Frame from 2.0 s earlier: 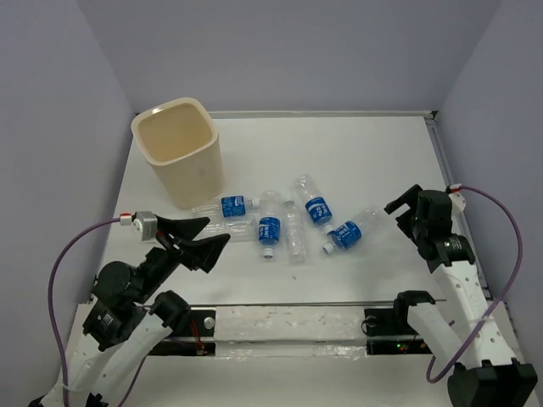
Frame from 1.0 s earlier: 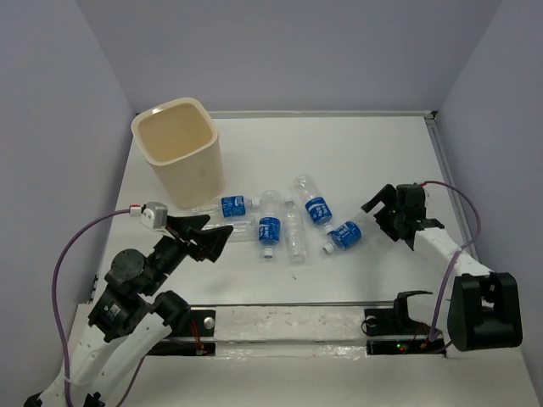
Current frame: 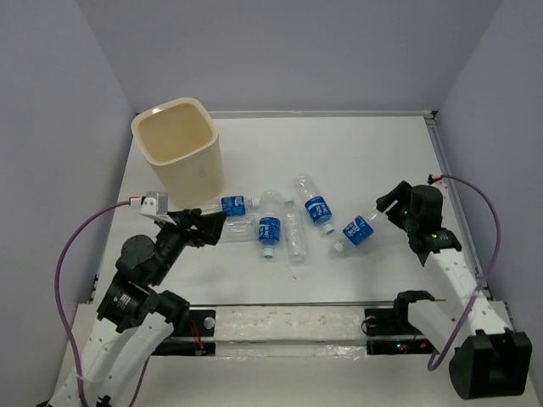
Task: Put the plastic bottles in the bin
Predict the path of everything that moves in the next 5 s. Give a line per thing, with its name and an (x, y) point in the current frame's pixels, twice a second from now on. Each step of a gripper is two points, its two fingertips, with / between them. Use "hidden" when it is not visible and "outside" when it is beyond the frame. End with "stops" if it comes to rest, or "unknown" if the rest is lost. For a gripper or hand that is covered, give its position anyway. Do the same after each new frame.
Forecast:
blue-label plastic bottle: (363, 226) (341, 182) (242, 83) (191, 144) hidden hidden hidden hidden hidden hidden hidden
blue-label plastic bottle: (314, 203) (314, 203) (314, 203) (314, 203) (314, 203) (314, 203) (314, 203) (314, 203) (269, 170) (213, 129) (152, 96)
robot's left gripper: (201, 208)/(226, 210) (188, 211)/(214, 203) (180, 218)/(204, 203) (191, 215)/(215, 202) (234, 214)/(260, 208) (283, 190)/(312, 186) (298, 183)/(325, 180) (290, 188)/(316, 185) (298, 184)/(318, 182) (278, 112)/(300, 105) (107, 79)/(126, 58)
robot's right gripper: (380, 199)/(396, 212) (352, 158)/(367, 165) (252, 47)/(269, 46) (183, 99)/(203, 86) (254, 89)/(264, 85) (334, 159)/(345, 162) (354, 186)/(368, 189) (356, 196)/(371, 198) (351, 201)/(368, 201) (343, 208)/(363, 210) (335, 214)/(354, 216)

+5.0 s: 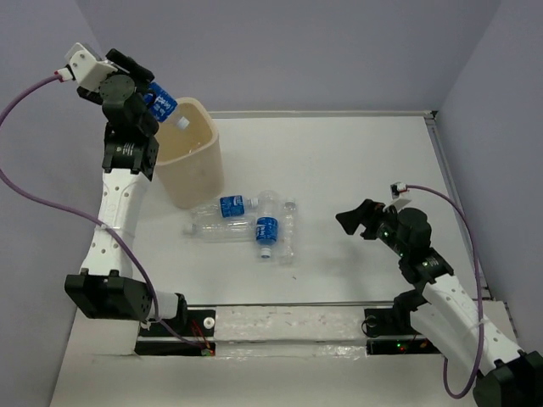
blue-label plastic bottle: (152, 96) (166, 114) (180, 133) (192, 149) stops
clear unlabelled plastic bottle: (288, 231) (289, 232) (289, 233) (290, 233) (302, 213) (271, 155) (203, 97) (187, 114) (179, 150) stops
robot's left gripper: (113, 77)/(132, 57) (99, 85)/(120, 67) (118, 113)/(145, 92) (150, 106)/(179, 89) (187, 175)/(216, 173) (190, 202)/(216, 201) (188, 203)/(214, 201) (194, 203)/(220, 202) (201, 202)/(225, 201) (242, 211)/(267, 209) (259, 194)/(286, 195)
robot's right gripper: (336, 214)/(355, 216) (309, 229)/(330, 230) (288, 207)/(311, 210) (280, 215)/(305, 215) (296, 215)/(315, 215) (262, 126)/(284, 125) (179, 80)/(198, 74) (173, 92)/(192, 84) (172, 115)/(197, 101) (271, 143)/(275, 142) (309, 213)/(323, 214)

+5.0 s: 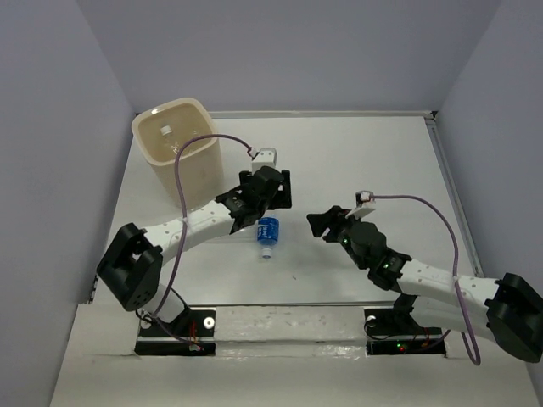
blue-label plastic bottle: (268, 223) (268, 223) (269, 223) (275, 213) (227, 131) hidden hidden hidden hidden (167, 151) (167, 151)
robot's left gripper: (259, 194)/(286, 194) (257, 193)/(283, 195) (264, 196)/(285, 199) (271, 180)/(292, 182) (207, 90)/(230, 81) (120, 65)/(143, 49) (116, 79)/(138, 64) (121, 108)/(150, 87) (129, 129)/(158, 113) (140, 200)/(170, 191) (141, 211)/(168, 202)
robot's right gripper: (309, 213)/(323, 214) (314, 226)/(328, 228) (314, 226)/(329, 228) (316, 227)/(331, 228) (302, 244)/(317, 241) (281, 258)/(295, 250) (273, 266)/(285, 255) (249, 249)/(262, 235) (222, 243)/(234, 219) (209, 240)/(218, 213) (209, 255)/(215, 229)

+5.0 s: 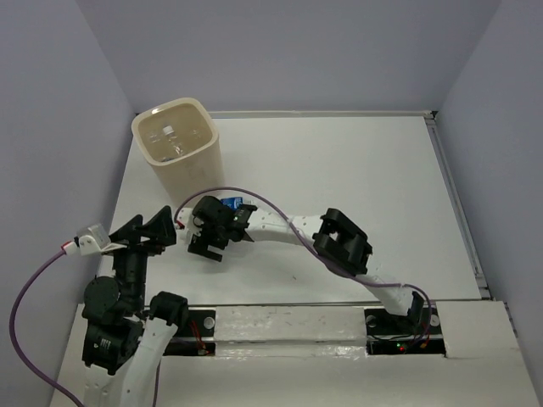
clear unlabelled plastic bottle: (221, 237) (212, 252) (215, 257) (215, 247) (198, 167) (179, 113) (202, 112) (192, 132) (188, 138) stops
robot's left gripper: (141, 211)/(168, 202) (142, 212)/(168, 205) (142, 213)/(169, 205) (140, 214)/(166, 205) (123, 224)/(145, 206) (124, 224)/(146, 206) stops
robot's right gripper: (209, 255)/(215, 229) (185, 256)/(193, 233) (197, 261)/(206, 239) (195, 252)/(204, 233) (173, 158)/(192, 140) (153, 94)/(176, 78) (180, 97)/(202, 83) (168, 126)/(188, 104) (210, 183)/(222, 155) (214, 222)/(221, 194) (205, 226)/(209, 200)

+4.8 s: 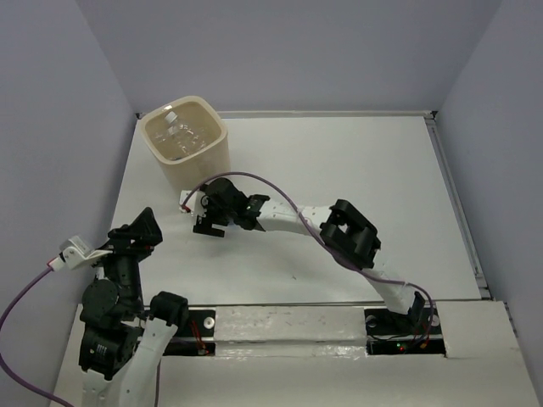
blue-label plastic bottle: hidden hidden (220, 224) (216, 201) (200, 134) (195, 106) (196, 117) (189, 128) (180, 139) (176, 147) (176, 147)
robot's left gripper: (126, 221)/(149, 204) (126, 221)/(149, 204) (124, 221)/(147, 203) (125, 220)/(148, 202) (128, 219)/(151, 201) (130, 219)/(154, 204) (131, 219)/(155, 204) (130, 219)/(154, 204) (128, 219)/(151, 203) (127, 219)/(152, 202) (146, 207)/(174, 198)
robot's right gripper: (207, 225)/(212, 198) (200, 231)/(203, 208) (205, 242)/(209, 221) (198, 203)/(208, 180) (179, 124)/(195, 105) (175, 99)/(191, 85) (182, 110)/(191, 101) (175, 128)/(194, 108) (170, 136)/(192, 114) (227, 172)/(240, 157) (307, 221)/(325, 204)

